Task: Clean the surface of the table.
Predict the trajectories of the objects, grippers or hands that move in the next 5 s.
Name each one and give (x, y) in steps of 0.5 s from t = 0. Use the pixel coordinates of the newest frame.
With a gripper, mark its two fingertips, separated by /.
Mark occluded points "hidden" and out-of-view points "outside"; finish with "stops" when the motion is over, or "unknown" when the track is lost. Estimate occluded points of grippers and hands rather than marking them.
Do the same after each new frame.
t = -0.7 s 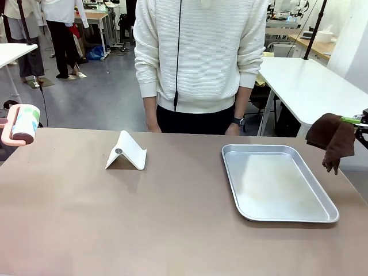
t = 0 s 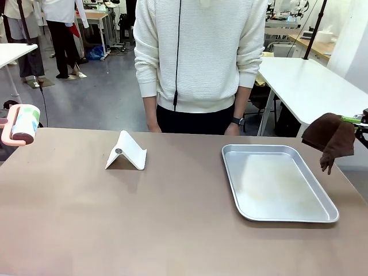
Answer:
pink lint roller with black handle: (11, 124) (19, 121) (32, 120) (67, 122) (102, 125) (130, 127) (130, 127) (133, 134) (138, 142) (136, 145) (134, 145)
brown cloth: (330, 139) (321, 135) (306, 136) (270, 151) (234, 166) (205, 178) (205, 178) (200, 176) (192, 173) stops
robot's left gripper: outside outside outside (48, 85)/(46, 91) (104, 102)/(99, 105) (119, 112)/(114, 115) (119, 113)/(114, 116) (122, 121)/(117, 124) (130, 125)/(125, 128) (129, 128)/(123, 130) (127, 128)/(122, 131)
robot's right gripper: (341, 123)/(342, 120) (341, 123)/(342, 120) (313, 116)/(314, 112) (249, 118)/(249, 115) (210, 151)/(210, 149) (204, 164)/(203, 161) (204, 165)/(203, 162) (197, 154)/(196, 152) (194, 160)/(193, 158) (191, 162)/(190, 160) (191, 163)/(189, 160)

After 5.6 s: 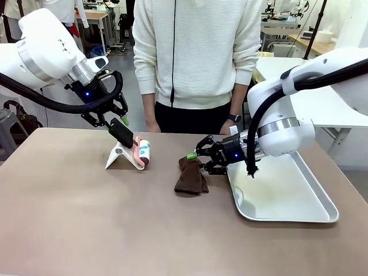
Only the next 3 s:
robot's left gripper: (128, 126)/(114, 132) (129, 118)/(106, 129) (120, 108)/(97, 121) (77, 107)/(67, 130) (23, 133)/(36, 157) (17, 134)/(32, 157) (22, 134)/(36, 157)
robot's right gripper: (193, 169)/(188, 158) (198, 173)/(188, 153) (203, 172)/(192, 150) (237, 174)/(234, 146) (281, 158)/(290, 129) (289, 160)/(300, 132) (289, 160)/(300, 132)

